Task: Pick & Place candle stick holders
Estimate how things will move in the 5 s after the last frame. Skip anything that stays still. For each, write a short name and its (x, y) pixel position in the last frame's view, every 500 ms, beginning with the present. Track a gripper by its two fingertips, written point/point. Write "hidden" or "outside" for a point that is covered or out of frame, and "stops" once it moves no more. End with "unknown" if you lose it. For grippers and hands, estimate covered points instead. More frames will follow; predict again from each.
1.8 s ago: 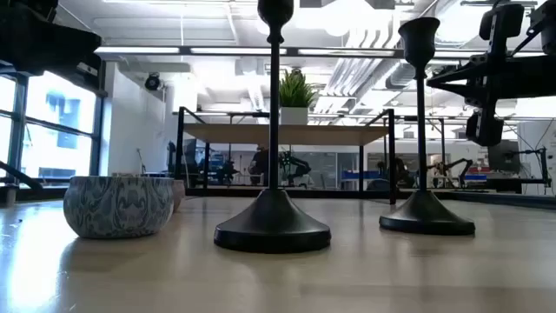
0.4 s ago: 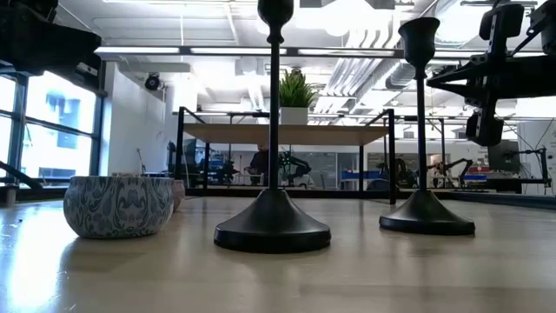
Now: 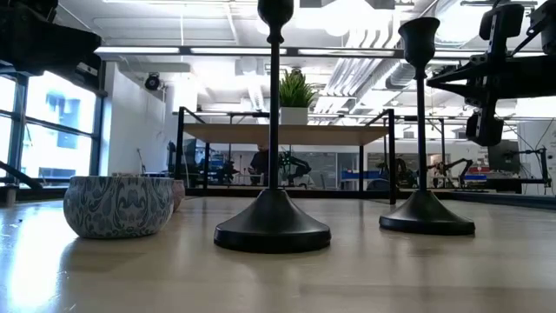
robot's left gripper: (94, 45)/(94, 45) (94, 45)/(94, 45) (94, 45)/(94, 45) (96, 46)/(95, 46) (104, 50)/(104, 50) (113, 27)/(113, 27) outside outside outside outside outside
robot's right gripper: (427, 84)/(427, 85) (427, 84)/(427, 85) (427, 84)/(427, 85) (427, 84)/(427, 85) (424, 86)/(424, 86) (436, 23)/(436, 23) outside outside outside outside outside

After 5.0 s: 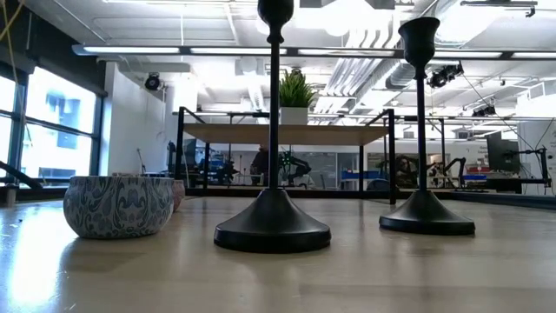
black candlestick holder: (424, 127) (424, 127) (424, 127) (424, 127) (424, 127) (424, 127) (422, 126) (397, 116) (353, 69) (334, 18) (341, 26)
robot's right gripper: outside outside outside/(406, 17) (437, 23)/(405, 49) (435, 30)/(404, 57) (428, 33)/(400, 62) (424, 40)/(409, 56) (403, 47)/(395, 61) outside/(350, 13) outside outside

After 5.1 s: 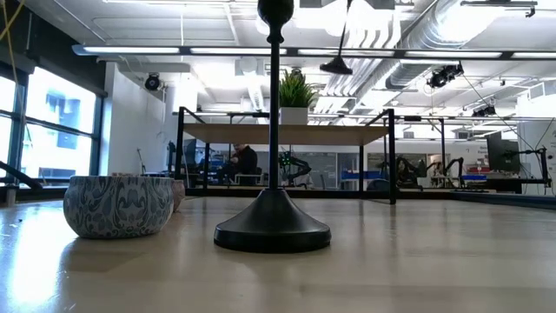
black candlestick holder: (343, 30) (337, 73) (334, 91) (330, 96) (328, 96) (330, 96) stops
robot's right gripper: outside (333, 41)/(337, 45) (329, 56)/(333, 60) (324, 66)/(329, 69) (324, 65)/(329, 69) (325, 66)/(330, 70) (325, 65)/(330, 70) (325, 65)/(332, 71) (325, 66)/(334, 72) (326, 66)/(335, 71) (344, 37)/(352, 45)

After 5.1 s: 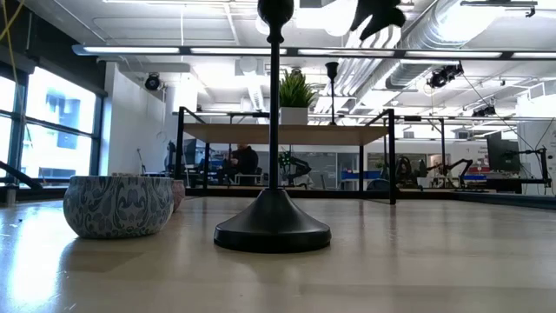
robot's left gripper: outside outside (137, 11)/outside (125, 18)/outside (127, 43)/(113, 8) (126, 85)/(91, 72) (163, 107)/(136, 95) (169, 140)/(143, 132) (176, 167)/(155, 163) stops
robot's right gripper: (352, 30)/(360, 38) outside/(384, 8) outside/(390, 1) outside/(397, 7) (378, 31)/(385, 44) (381, 5)/(388, 28) outside outside outside stops

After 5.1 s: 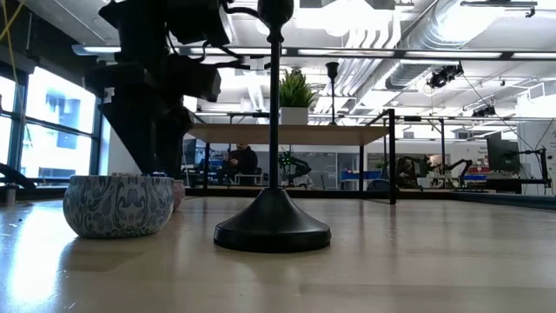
small round pink candle holder: (159, 197) (159, 197) (158, 197) (162, 197) (179, 144) (196, 92) (208, 37) (215, 52) (231, 90) (230, 103) (229, 116)
robot's left gripper: (173, 175)/(150, 172) (168, 196)/(143, 199) (167, 198)/(141, 201) (168, 197)/(152, 200) (146, 188)/(131, 188) (197, 109)/(188, 98) (212, 49)/(208, 38) (215, 61)/(222, 54) (228, 97)/(237, 89) (225, 108)/(234, 101) (225, 122)/(235, 116)

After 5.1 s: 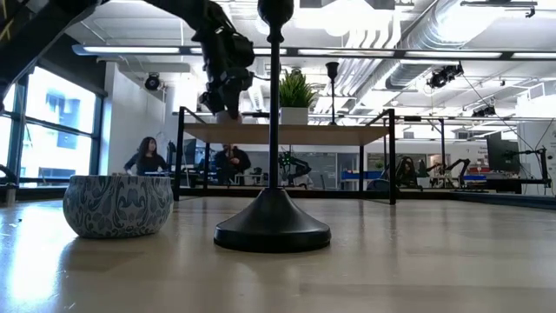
robot's left gripper: (225, 123)/(235, 117) (220, 128)/(230, 123) (221, 130)/(232, 125) (221, 131)/(232, 125) (226, 101)/(237, 94) (224, 50)/(234, 28) outside outside outside outside outside

